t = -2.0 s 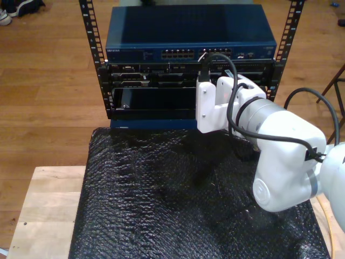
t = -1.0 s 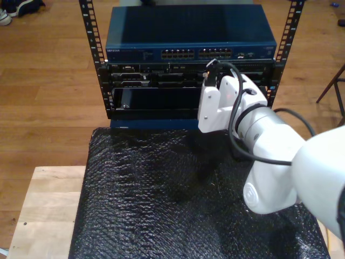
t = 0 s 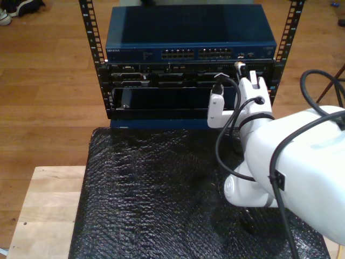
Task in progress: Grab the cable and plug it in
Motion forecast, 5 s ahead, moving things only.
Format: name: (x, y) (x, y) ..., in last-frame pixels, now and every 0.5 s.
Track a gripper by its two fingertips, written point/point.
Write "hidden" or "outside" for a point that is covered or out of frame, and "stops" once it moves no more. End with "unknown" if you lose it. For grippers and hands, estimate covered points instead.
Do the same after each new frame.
yellow ethernet cable: (296, 154) (294, 151) (289, 147) (288, 146) (287, 146) (285, 146) stops
robot's right gripper: (244, 73)/(245, 70) (241, 71)/(242, 68) (238, 64)/(238, 61) (239, 65)/(239, 62) (237, 65)/(237, 62) (235, 63)/(235, 60) stops

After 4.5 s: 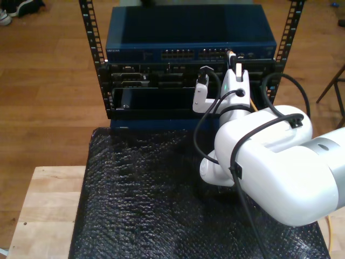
robot's right gripper: (234, 62)/(235, 59) (234, 61)/(235, 58) (233, 60)/(234, 57) (233, 61)/(234, 58) (234, 61)/(235, 58) (231, 59)/(232, 56) (231, 59)/(231, 56) (229, 57)/(230, 54) (228, 63)/(230, 54) (230, 72)/(233, 55) (234, 94)/(238, 64)

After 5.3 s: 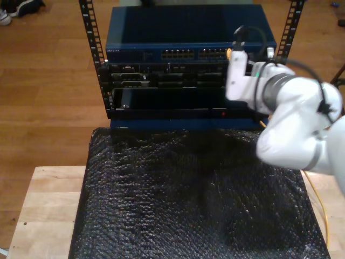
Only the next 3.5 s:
robot's right gripper: (252, 100)/(257, 67) (323, 122)/(320, 87) outside outside outside outside outside outside

